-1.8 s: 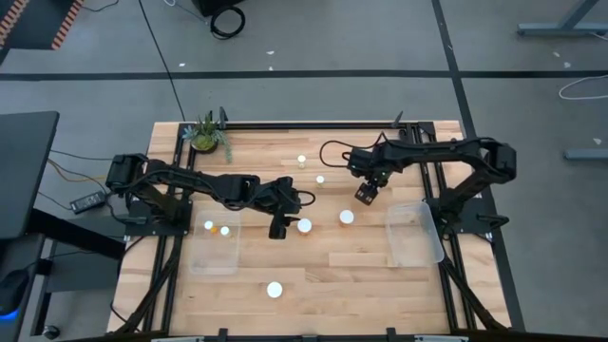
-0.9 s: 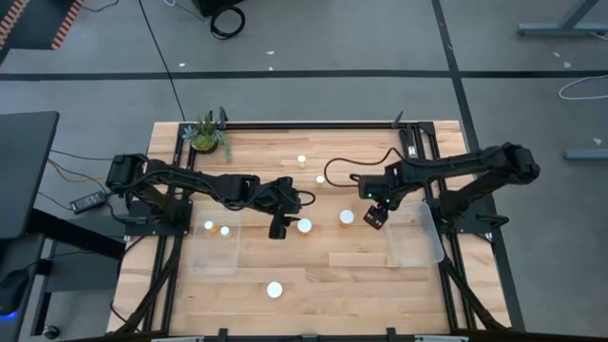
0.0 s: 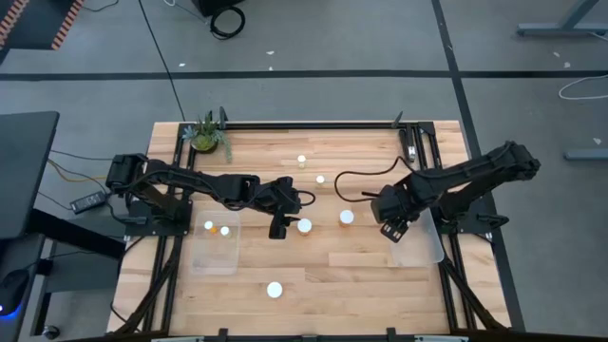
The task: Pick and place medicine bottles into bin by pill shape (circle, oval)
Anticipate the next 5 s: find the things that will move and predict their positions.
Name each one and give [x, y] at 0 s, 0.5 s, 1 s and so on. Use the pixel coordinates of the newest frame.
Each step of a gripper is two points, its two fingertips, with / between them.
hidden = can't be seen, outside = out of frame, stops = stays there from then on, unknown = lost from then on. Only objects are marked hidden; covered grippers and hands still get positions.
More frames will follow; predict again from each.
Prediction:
robot's left gripper: [301, 208]/[300, 219] [301, 208]/[300, 219] [301, 208]/[300, 219] [301, 208]/[300, 219] [301, 208]/[300, 219] [301, 208]/[300, 219] [301, 208]/[300, 219] [302, 208]/[301, 218] [304, 213]/[301, 224] [292, 210]/[290, 221] [280, 204]/[278, 216]
robot's right gripper: [398, 226]/[407, 215] [407, 225]/[417, 215] [405, 223]/[415, 213] [395, 219]/[406, 211] [394, 221]/[406, 212] [395, 219]/[407, 209] [380, 206]/[391, 195] [364, 211]/[373, 198] [349, 217]/[356, 203] [336, 219]/[341, 204] [336, 219]/[341, 202]

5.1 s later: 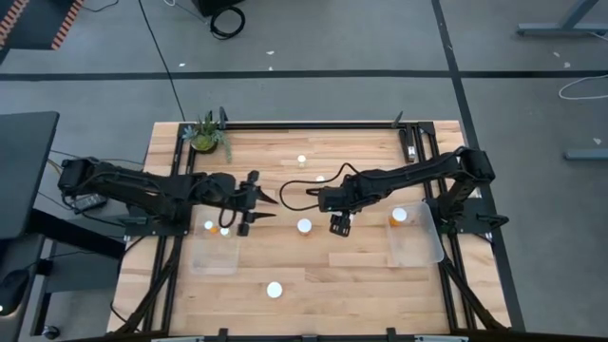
robot's right gripper: [335, 219]/[341, 202] [338, 222]/[343, 204] [345, 226]/[351, 209] [345, 225]/[350, 213] [350, 236]/[354, 223] [364, 244]/[370, 232] [381, 236]/[389, 225] [397, 244]/[405, 233] [406, 248]/[415, 238] [409, 250]/[419, 241] [411, 252]/[421, 242]

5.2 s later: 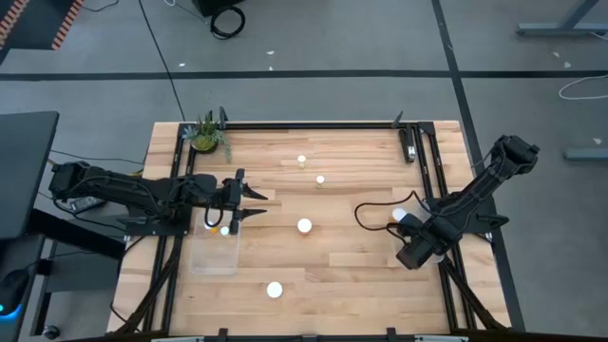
robot's right gripper: [412, 253]/[422, 244] [415, 255]/[428, 248] [406, 254]/[419, 249] [408, 257]/[420, 252] [408, 258]/[423, 252] [404, 251]/[419, 245] [397, 241]/[411, 234] [386, 237]/[399, 229] [363, 238]/[374, 226] [335, 235]/[343, 221] [310, 231]/[314, 215]

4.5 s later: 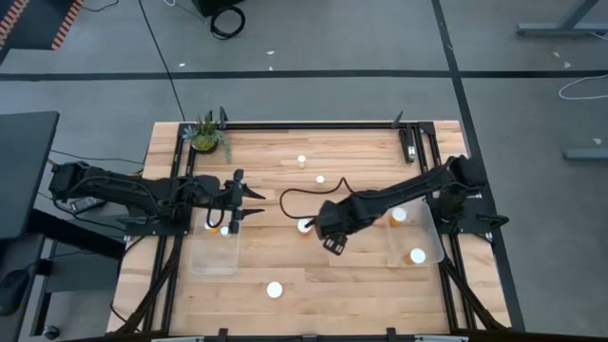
robot's right gripper: [335, 235]/[343, 221] [310, 231]/[314, 215] [292, 233]/[291, 215] [298, 236]/[298, 217] [302, 237]/[303, 219] [305, 233]/[306, 219] [311, 227]/[314, 212] [322, 225]/[325, 210] [327, 231]/[329, 216] [331, 231]/[333, 215] [358, 218]/[362, 204]

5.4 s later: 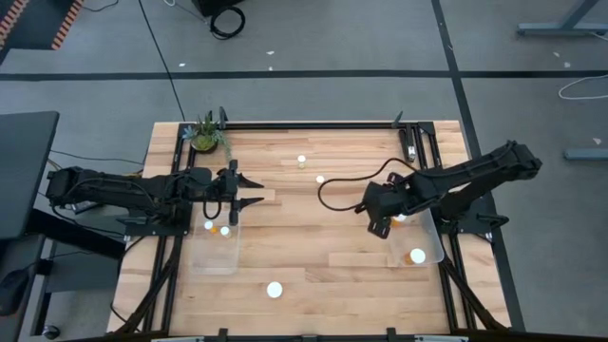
robot's right gripper: [372, 216]/[377, 202] [388, 223]/[396, 212] [401, 230]/[412, 222] [408, 233]/[419, 225] [404, 230]/[417, 224] [402, 234]/[415, 229] [402, 236]/[417, 230] [402, 234]/[417, 227] [378, 219]/[390, 209] [356, 212]/[363, 197] [340, 204]/[340, 189]

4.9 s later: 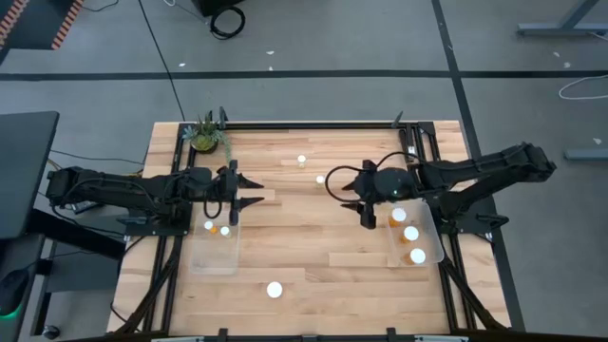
robot's left gripper: [264, 187]/[264, 198] [264, 192]/[265, 201] [263, 210]/[262, 220] [267, 225]/[267, 236] [267, 245]/[267, 256] [267, 259]/[267, 272] [258, 274]/[259, 291] [266, 279]/[267, 297] [273, 283]/[269, 303] [280, 284]/[276, 303] [281, 280]/[275, 306]
robot's right gripper: [341, 206]/[342, 190] [338, 201]/[338, 187] [341, 196]/[341, 182] [348, 197]/[349, 184] [349, 192]/[350, 179] stops

